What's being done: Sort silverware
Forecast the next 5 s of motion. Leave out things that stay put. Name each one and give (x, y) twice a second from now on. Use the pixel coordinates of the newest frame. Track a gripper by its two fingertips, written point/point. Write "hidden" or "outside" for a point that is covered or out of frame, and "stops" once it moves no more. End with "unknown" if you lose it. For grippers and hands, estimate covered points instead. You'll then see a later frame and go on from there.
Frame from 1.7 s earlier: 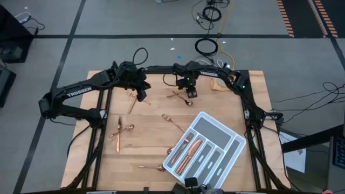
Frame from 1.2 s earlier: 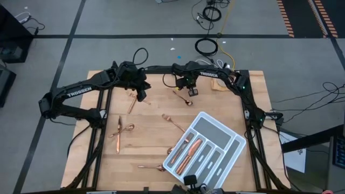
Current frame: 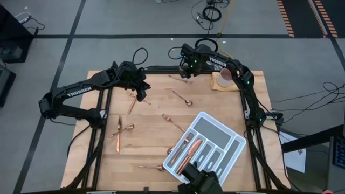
copper fork: (181, 80) (180, 80) (180, 80) (179, 79) (179, 78) (178, 78) (178, 77) (177, 77) (177, 77) stops
robot's right gripper: (188, 78)/(194, 76) (189, 83)/(195, 82) (187, 83)/(193, 83) (187, 83)/(192, 84) (188, 81)/(193, 81) (189, 76)/(194, 77) (188, 73)/(193, 74) (188, 74)/(193, 75) (187, 75)/(191, 75) stops

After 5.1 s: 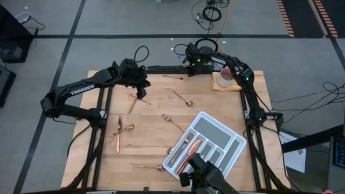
copper fork: (174, 77) (175, 78) (175, 78) (173, 77) (172, 77) (171, 77) (166, 76) stops
robot's left gripper: (150, 83)/(151, 85) (151, 83)/(151, 84) (151, 83)/(151, 84) (151, 82)/(151, 84) (151, 81)/(152, 83) (152, 81)/(152, 83) (152, 81)/(152, 83) (153, 82)/(153, 84) (154, 83)/(154, 85) (154, 83)/(154, 85) (157, 80)/(157, 82)
robot's right gripper: (188, 76)/(188, 76) (189, 75)/(189, 75) (186, 79)/(192, 78) (182, 78)/(188, 78) (182, 78)/(187, 79) (183, 78)/(188, 78) (181, 77)/(183, 78) (179, 75)/(182, 75) (177, 76)/(181, 77) (178, 77)/(180, 77) (179, 79)/(179, 79)

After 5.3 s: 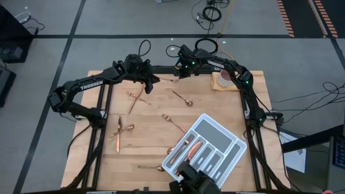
robot's left gripper: (159, 79)/(160, 81) (160, 79)/(160, 80) (168, 75)/(168, 76) (167, 77)/(167, 79) (167, 71)/(168, 73) (167, 75)/(167, 81) (168, 79)/(168, 86) (168, 76)/(168, 83) (171, 79)/(170, 85) (167, 81)/(167, 81) (165, 82)/(165, 82)
robot's right gripper: (179, 78)/(179, 78) (185, 74)/(187, 73) (195, 73)/(198, 70) (206, 68)/(210, 65) stops

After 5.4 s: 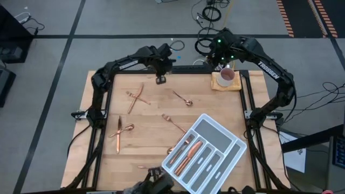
copper fork: hidden hidden (165, 78) (168, 80) (171, 82) (170, 94) (168, 101) (168, 101) hidden hidden (167, 98)
copper spoon: (184, 99) (184, 99) (184, 99) (184, 99) (184, 99) (183, 103) (182, 106) stops
robot's left gripper: (163, 75)/(163, 75) (168, 68)/(168, 68) (171, 75)/(171, 75) (171, 77)/(171, 77) (174, 78)/(174, 78) (172, 80)/(172, 80) (154, 72)/(154, 72) (130, 58)/(130, 58) (118, 57)/(118, 57) stops
robot's right gripper: (207, 63)/(211, 60) (183, 70)/(186, 68) (181, 67)/(185, 66) (181, 72)/(184, 70) (182, 73)/(185, 72) (185, 81)/(189, 78) (180, 99)/(183, 95) (165, 104)/(165, 99) (160, 112)/(159, 107) (158, 107)/(158, 102) (159, 103)/(160, 100)

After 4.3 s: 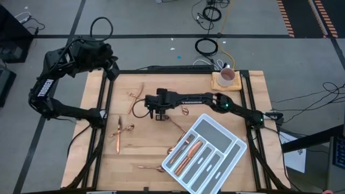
robot's left gripper: (117, 58)/(117, 58) (117, 58)/(117, 58) (117, 58)/(117, 58) (118, 62)/(118, 62) (118, 63)/(118, 63) (118, 60)/(118, 60) (142, 68)/(142, 68) (153, 92)/(157, 92) (150, 99)/(156, 98) stops
robot's right gripper: (158, 107)/(159, 102) (157, 108)/(158, 103) (160, 102)/(160, 102) (155, 101)/(155, 98) (176, 93)/(175, 87) (166, 95)/(166, 90) (177, 87)/(177, 81) (193, 69)/(194, 63) (194, 67)/(196, 61) stops

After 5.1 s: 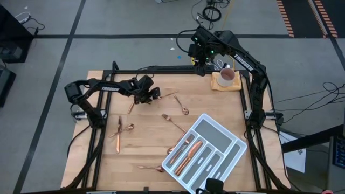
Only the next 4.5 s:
copper fork: (165, 96) (166, 95) (168, 94) (171, 95) (172, 99) (168, 113) (167, 127) (175, 134) (179, 142) (179, 148)
robot's left gripper: (152, 101)/(158, 98) (154, 102)/(159, 100) (157, 97)/(157, 97) (163, 93)/(163, 93) (161, 92)/(161, 92) (165, 98)/(165, 98) (167, 114)/(167, 114) (177, 124)/(177, 124) (179, 131)/(179, 131) (178, 138)/(178, 138)
robot's right gripper: (194, 67)/(196, 61) (194, 67)/(196, 61) (194, 68)/(195, 62) (201, 61)/(203, 55) (196, 65)/(197, 60) (202, 57)/(204, 51) (208, 55)/(211, 51) stops

